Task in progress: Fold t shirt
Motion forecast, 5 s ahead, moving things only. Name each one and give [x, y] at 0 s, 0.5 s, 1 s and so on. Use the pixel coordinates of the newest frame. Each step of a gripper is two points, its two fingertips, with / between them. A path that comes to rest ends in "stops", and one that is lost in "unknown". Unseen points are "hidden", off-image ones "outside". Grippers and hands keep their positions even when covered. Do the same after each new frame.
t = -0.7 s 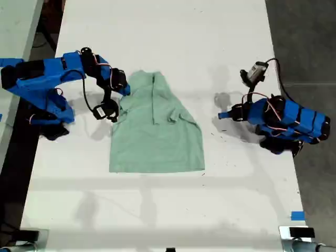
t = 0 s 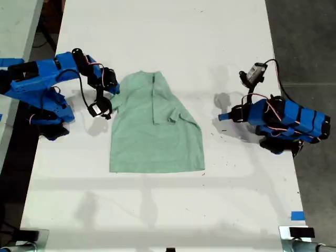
robot's left gripper: [122, 86]/[122, 86] [138, 90]/[138, 90] [160, 117]/[166, 119] [130, 67]/[130, 67] [114, 90]/[114, 90] [114, 95]/[114, 95] [115, 99]/[115, 99] [116, 104]/[116, 104] stops
robot's right gripper: [222, 118]/[221, 118] [222, 118]/[221, 118] [222, 118]/[221, 118] [222, 118]/[221, 118] [222, 118]/[221, 118] [224, 124]/[223, 124] [223, 134]/[223, 135] stops

